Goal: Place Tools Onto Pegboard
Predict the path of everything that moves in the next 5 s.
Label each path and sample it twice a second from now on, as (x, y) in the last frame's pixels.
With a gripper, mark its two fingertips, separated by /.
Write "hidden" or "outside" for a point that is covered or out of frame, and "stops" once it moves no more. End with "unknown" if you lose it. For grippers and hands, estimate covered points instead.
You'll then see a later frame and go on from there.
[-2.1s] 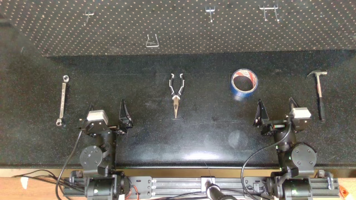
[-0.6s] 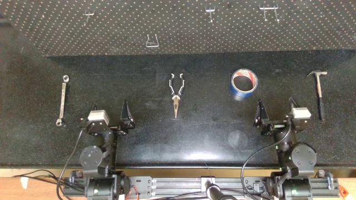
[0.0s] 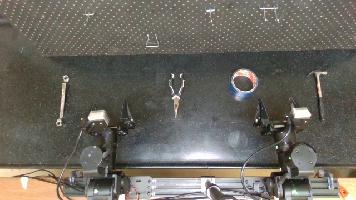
left gripper: (95, 102)/(125, 99) (95, 102)/(125, 99) (95, 102)/(125, 99) (94, 101)/(125, 99) (77, 99)/(110, 96) (46, 109)/(77, 104) (32, 125)/(60, 121) (36, 116)/(61, 113) (45, 101)/(65, 100) (56, 92)/(73, 92) (58, 90)/(72, 90)

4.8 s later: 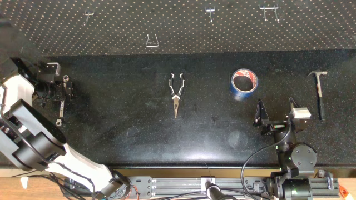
silver ring wrench: (63, 101) (63, 101) (59, 98) (50, 94) (69, 100) (90, 63) (93, 65) (93, 51) (93, 42) stops
left gripper: (57, 91)/(73, 91) (60, 90)/(69, 90) (57, 87)/(62, 87) (47, 84)/(53, 84) (65, 91)/(71, 91) (85, 54)/(90, 54) (87, 56)/(92, 55) (87, 44)/(92, 43) (86, 36)/(91, 35) (87, 37)/(92, 36) (86, 41)/(93, 40)

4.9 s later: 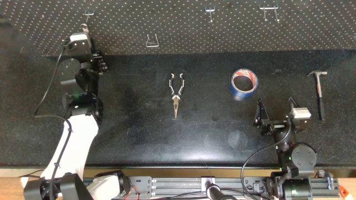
silver ring wrench: (94, 43) (96, 39) (98, 36) stops
left gripper: (87, 39)/(92, 38) (82, 50)/(97, 49) (77, 62)/(103, 60) (83, 78)/(113, 75) (109, 99)/(138, 94) (150, 101)/(177, 101) (163, 90)/(186, 90) (166, 85)/(188, 86) stops

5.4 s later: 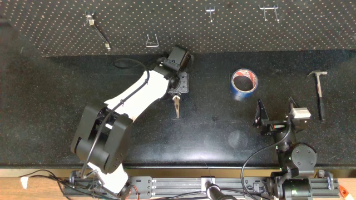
black and white needle-nose pliers: (176, 93) (176, 95) (176, 97) (169, 94) (138, 70) (120, 43) (143, 26) (146, 27) (148, 28) (141, 32) (131, 45)
left gripper: (170, 85)/(182, 85) (169, 86)/(182, 86) (168, 87)/(182, 87) (161, 84)/(176, 83) (127, 60)/(145, 58) (109, 31)/(128, 27) (133, 15)/(151, 13) (137, 15)/(153, 14) (139, 17)/(155, 16) (131, 20)/(148, 20) (121, 32)/(141, 33)

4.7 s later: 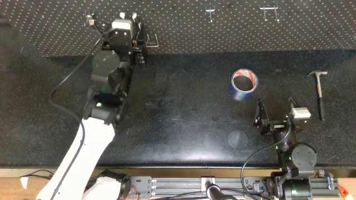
black and white needle-nose pliers: (134, 35) (130, 51) (137, 42) (145, 32) (150, 28) (151, 34) (152, 39) stops
left gripper: (124, 23)/(142, 23) (120, 38)/(140, 40) (128, 29)/(147, 31) (136, 20)/(153, 22) (140, 16)/(158, 17) (138, 19)/(161, 20) (136, 22)/(164, 23) (105, 36)/(141, 39) (97, 71)/(133, 74) (99, 91)/(133, 95) (100, 97)/(132, 99)

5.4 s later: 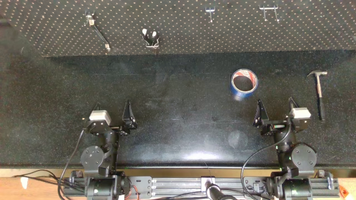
blue tape roll: (244, 83) (244, 83) (244, 83) (244, 83) (244, 83) (244, 83) (244, 83) (242, 78) (232, 56) (223, 34) (217, 21)
right gripper: (260, 99)/(291, 97) (260, 99)/(291, 97) (258, 100)/(289, 97) (247, 97)/(277, 92) (233, 89)/(261, 84) (229, 88)/(254, 84) (225, 88)/(243, 84) (228, 81)/(233, 80) (218, 58)/(222, 57) (208, 36)/(212, 34) (201, 22)/(206, 21)

